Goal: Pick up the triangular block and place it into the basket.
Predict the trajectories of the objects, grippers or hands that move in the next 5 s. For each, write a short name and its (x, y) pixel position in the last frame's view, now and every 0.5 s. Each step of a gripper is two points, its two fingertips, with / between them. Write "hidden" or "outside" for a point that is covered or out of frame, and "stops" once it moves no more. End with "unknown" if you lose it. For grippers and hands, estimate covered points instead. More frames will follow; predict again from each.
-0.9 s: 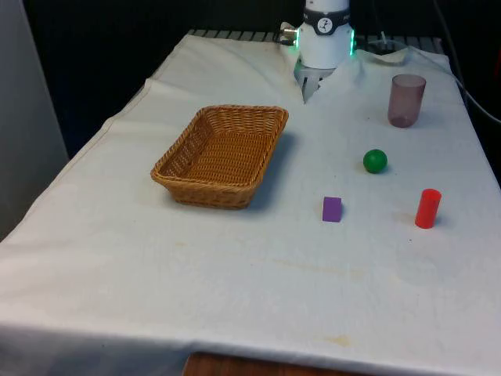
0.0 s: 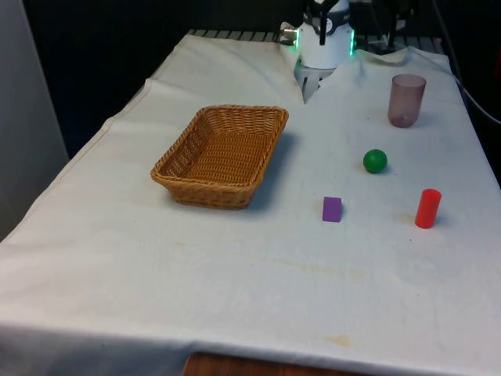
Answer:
purple triangular block: (332, 209) (332, 209) (332, 209) (332, 209) (331, 209) (331, 209) (330, 209) (328, 192) (326, 174) (326, 147) (328, 128)
black two-finger gripper: (322, 44)/(390, 48) (337, 70)/(404, 75) (331, 96)/(395, 100) (320, 125)/(381, 132) (316, 153)/(368, 160) (312, 181)/(354, 188) (308, 209)/(341, 216) (310, 193)/(338, 199) (313, 178)/(336, 182) (314, 151)/(338, 155) (315, 134)/(339, 137)

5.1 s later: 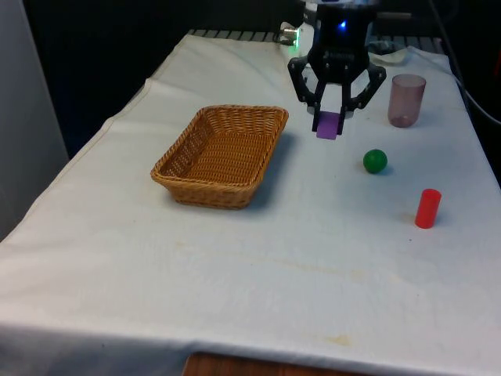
purple triangular block: (328, 125) (308, 124) (281, 120) (256, 122) (236, 128) (222, 138) (217, 155) (214, 162) (207, 156) (200, 154) (199, 158)
black two-finger gripper: (315, 131)/(339, 134) (295, 129)/(318, 132) (269, 125)/(291, 129) (245, 126)/(266, 130) (226, 132)/(245, 136) (212, 142)/(231, 146) (207, 157)/(226, 162) (205, 163)/(224, 168) (196, 158)/(233, 167) (190, 148)/(240, 159) (190, 137)/(240, 147)

